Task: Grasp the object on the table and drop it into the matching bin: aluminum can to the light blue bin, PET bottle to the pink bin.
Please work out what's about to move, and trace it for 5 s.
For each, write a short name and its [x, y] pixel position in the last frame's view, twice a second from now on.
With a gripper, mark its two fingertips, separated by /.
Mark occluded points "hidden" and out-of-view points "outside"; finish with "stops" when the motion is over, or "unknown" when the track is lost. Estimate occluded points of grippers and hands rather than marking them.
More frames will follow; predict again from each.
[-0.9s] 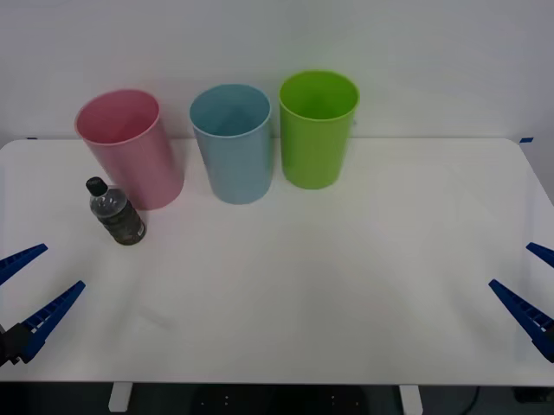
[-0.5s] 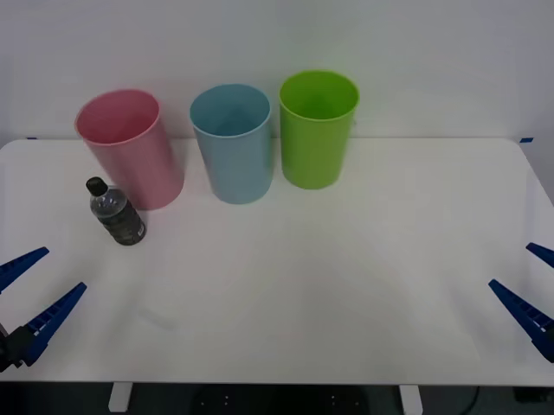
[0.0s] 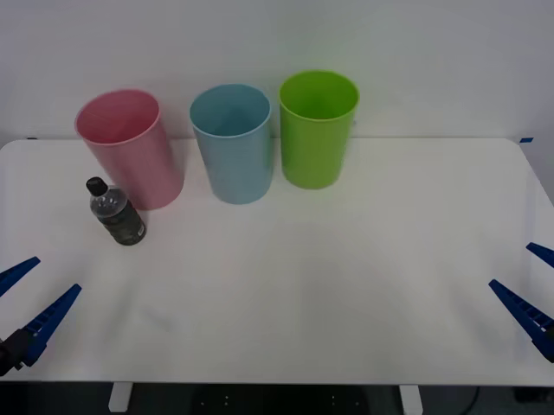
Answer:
robot's left gripper: [73, 285]/[34, 261] [63, 285]/[18, 273] [69, 279]/[22, 275] [98, 261]/[50, 260] [125, 250]/[78, 251] [131, 236]/[85, 238] [134, 223]/[88, 226] [142, 211]/[97, 213] [144, 206]/[99, 208] [135, 208]/[112, 208] [123, 210]/[113, 210]

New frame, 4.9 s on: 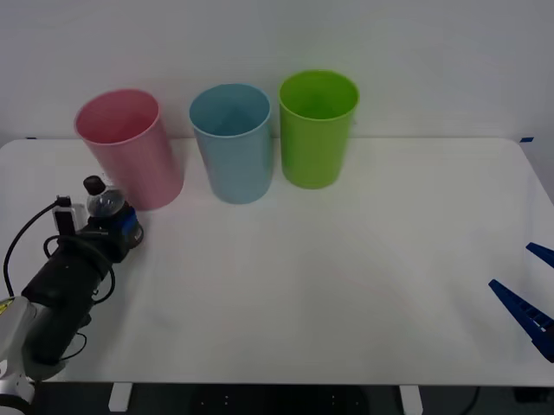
PET bottle with dark label and black cap: [115, 214] [87, 219] [59, 192] [36, 133] [37, 86] [70, 72] [95, 62] [96, 64] [142, 141] hidden hidden
robot's left gripper: [125, 209]/[116, 209] [99, 213]/[89, 213] [75, 184]/[64, 183] [51, 122]/[41, 121] [52, 76]/[43, 76] [86, 59]/[76, 59] [109, 58]/[99, 57] [111, 53]/[88, 51] [117, 58]/[73, 55] [87, 82]/[45, 80] [43, 134]/[1, 127]

